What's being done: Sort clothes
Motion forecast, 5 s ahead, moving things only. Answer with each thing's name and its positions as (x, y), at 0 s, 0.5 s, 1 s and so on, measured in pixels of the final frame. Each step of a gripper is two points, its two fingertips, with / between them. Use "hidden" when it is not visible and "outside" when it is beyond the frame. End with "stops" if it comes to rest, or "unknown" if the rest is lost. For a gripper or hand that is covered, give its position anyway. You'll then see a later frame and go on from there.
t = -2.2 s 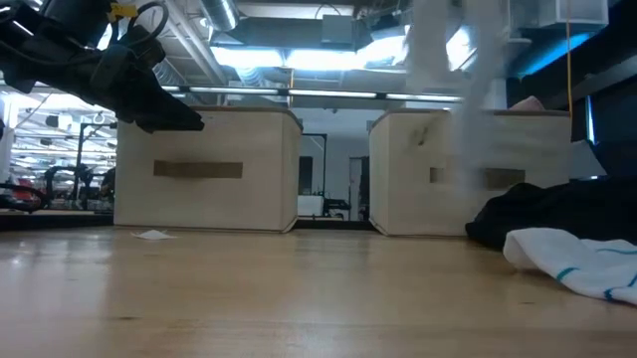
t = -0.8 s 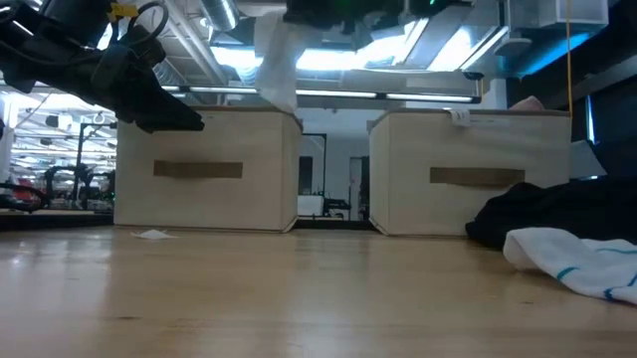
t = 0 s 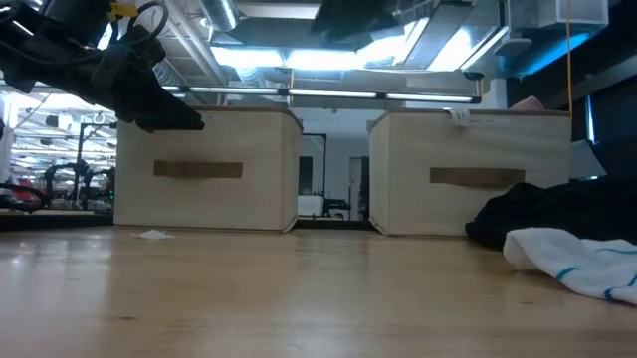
white sock: hidden hidden hidden hidden hidden hidden (600, 116) (535, 105) (428, 85) (320, 65) hidden
robot's right gripper: (309, 33)/(323, 40) (516, 14)/(527, 37) outside outside outside outside outside (507, 73)/(507, 75) outside (286, 17)/(287, 18) (263, 74)/(274, 80)

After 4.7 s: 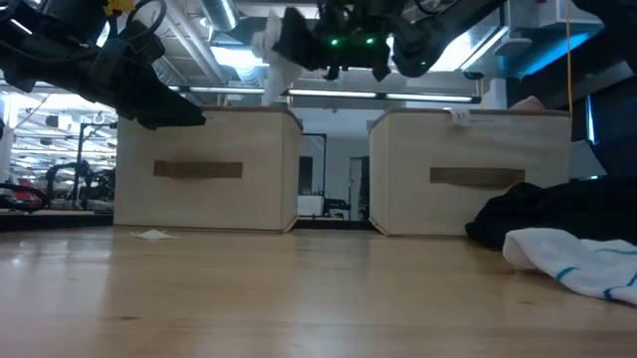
white sock with teal stripes: (577, 264) (577, 264) (577, 264) (577, 264) (579, 266) (568, 265) (470, 228) (305, 98) (268, 81) hidden hidden
robot's left gripper: (205, 121)/(202, 115) (204, 123)/(201, 118) (204, 123)/(201, 117) (207, 117)/(203, 111) (209, 111)/(205, 106) (208, 112)/(205, 107) (208, 113)/(204, 108) (202, 128)/(197, 125) (205, 121)/(201, 117) (205, 122)/(200, 119) (202, 129)/(196, 127)
robot's right gripper: (276, 46)/(277, 47) (265, 73)/(281, 81) (317, 9)/(328, 32) (462, 93)/(482, 119) (554, 211)/(594, 233) (552, 271)/(560, 271) (390, 176)/(393, 176) (286, 52)/(287, 52) (278, 39)/(280, 41) (269, 78)/(284, 85) (343, 55)/(359, 64)

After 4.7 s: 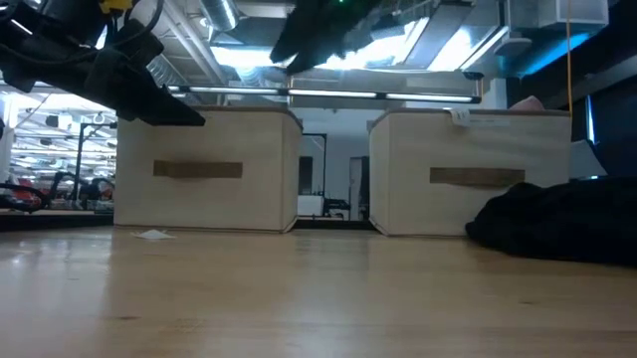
light grey sock: hidden hidden hidden hidden hidden hidden (559, 116) (387, 43) (303, 43) (274, 75) hidden
robot's right gripper: (270, 65)/(286, 76) (405, 65)/(422, 65) (564, 123)/(587, 114) outside outside outside (627, 140)/(628, 141) (365, 5)/(365, 5) (303, 26)/(303, 26) (278, 73)/(278, 73) (266, 94)/(281, 101)

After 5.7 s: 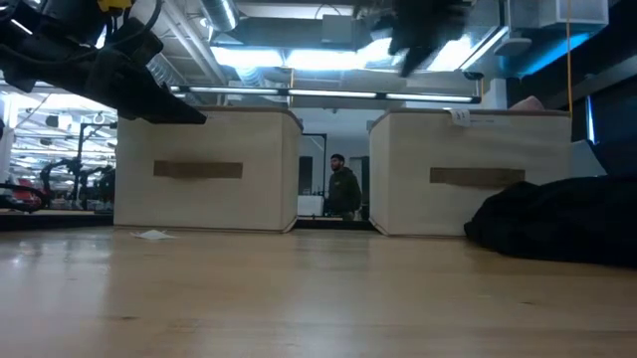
small black cloth bundle: hidden hidden hidden hidden (425, 169) (264, 44) (256, 60) (251, 101) hidden hidden hidden
robot's left gripper: (205, 120)/(201, 118) (207, 116)/(203, 113) (210, 108)/(206, 104) (210, 108)/(206, 104) (210, 108)/(206, 105) (208, 114)/(204, 111) (208, 115)/(204, 111) (204, 124)/(200, 118) stops
robot's right gripper: (387, 59)/(398, 78) outside outside outside (424, 173)/(424, 174) (260, 21)/(261, 22) (253, 68)/(255, 68) (253, 103)/(259, 103) (258, 76)/(275, 77) outside/(356, 22) (562, 27)/(583, 61)

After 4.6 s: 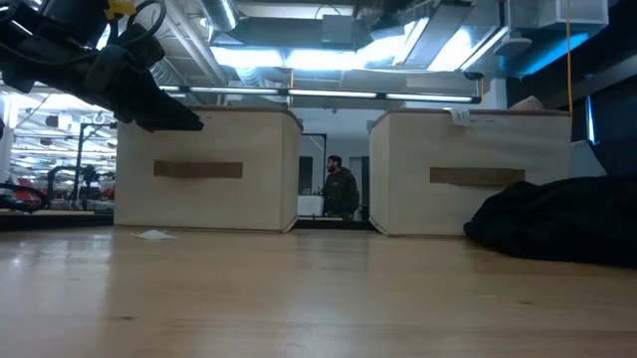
black sock: hidden hidden hidden hidden hidden (341, 142) (250, 72) (253, 85) (262, 97) (267, 76) hidden
robot's left gripper: (203, 127)/(199, 122) (205, 121)/(202, 115) (205, 121)/(201, 116) (205, 121)/(201, 116) (205, 121)/(201, 116) (205, 122)/(201, 117) (205, 122)/(201, 117) (209, 112)/(205, 107) stops
robot's right gripper: outside/(384, 17) outside outside outside outside (338, 96)/(338, 97) (258, 38)/(259, 39) (269, 68)/(270, 68) (263, 78)/(276, 85) (277, 48)/(297, 58) (279, 92)/(299, 101)

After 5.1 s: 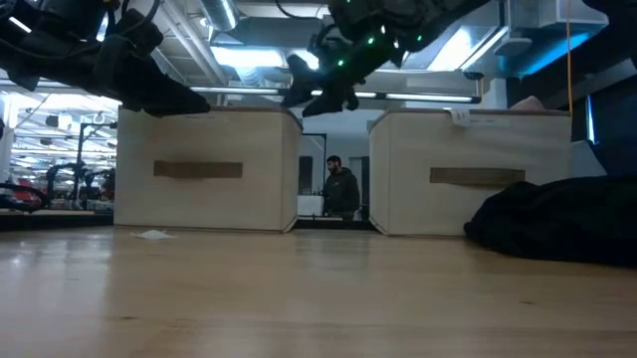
large black garment: (561, 221) (561, 221) (561, 221) (559, 225) (544, 227) (512, 218) (414, 163) (300, 76) (274, 48) (256, 70) (253, 111)
robot's right gripper: (282, 102)/(302, 111) (349, 30)/(369, 52) (541, 125)/(569, 123) (574, 241)/(600, 229) (567, 265)/(576, 262) (496, 248)/(499, 249) (381, 123)/(383, 126) outside outside (270, 44)/(272, 45) (261, 95)/(263, 95)

